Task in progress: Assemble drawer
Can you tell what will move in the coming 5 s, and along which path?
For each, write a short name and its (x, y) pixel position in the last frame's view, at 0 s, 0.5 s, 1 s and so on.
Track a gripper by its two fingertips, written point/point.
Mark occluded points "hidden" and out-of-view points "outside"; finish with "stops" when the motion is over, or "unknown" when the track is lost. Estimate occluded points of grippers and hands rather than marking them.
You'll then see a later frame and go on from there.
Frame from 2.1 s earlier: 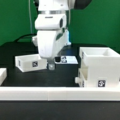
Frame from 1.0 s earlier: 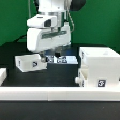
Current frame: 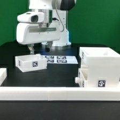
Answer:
white drawer with knob: (31, 63) (31, 63) (31, 63) (31, 63) (31, 63) (32, 61) (36, 59) (41, 57) (43, 59) (47, 60) (54, 62)
gripper: (34, 54)/(46, 52) (31, 55)/(44, 53) (33, 62)/(45, 59) (31, 63)/(42, 61) (37, 62)/(38, 62) (37, 61)/(38, 61) (41, 57)/(41, 56) (43, 56)/(44, 55) (45, 56)/(45, 56) (48, 58)/(48, 57) (49, 59)/(50, 59)

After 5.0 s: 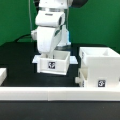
white drawer with knob: (54, 62) (58, 63) (62, 65) (66, 66) (68, 67) (69, 67) (71, 67) (72, 67) (73, 67) (74, 67) (76, 67)
gripper: (49, 59)/(50, 59) (54, 60)/(54, 59) (56, 62)/(56, 61) (56, 63)/(56, 62) (60, 64)/(59, 63) (60, 64)/(60, 64) (62, 64)/(62, 64) (62, 64)/(62, 64) (63, 64)/(63, 64) (65, 64)/(65, 64) (66, 64)/(66, 64)

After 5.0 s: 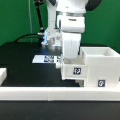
white drawer with knob: (76, 67) (80, 67) (80, 68) (79, 68) (79, 68) (79, 68) (79, 68) (81, 68) (92, 67) (94, 68) (94, 68)
gripper: (66, 64)/(66, 64) (70, 64)/(69, 64) (70, 64)/(69, 61) (71, 54)/(70, 49) (50, 51)/(50, 46) (48, 65)/(48, 59) (60, 71)/(58, 64) (63, 72)/(61, 64) (76, 71)/(73, 63) (77, 71)/(74, 63) (79, 70)/(75, 62)

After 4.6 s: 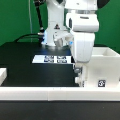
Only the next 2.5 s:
gripper: (77, 71)/(73, 63) (79, 70)/(75, 62) (74, 64)/(71, 54) (72, 63)/(69, 54) (58, 49)/(57, 45) (57, 51)/(57, 46)

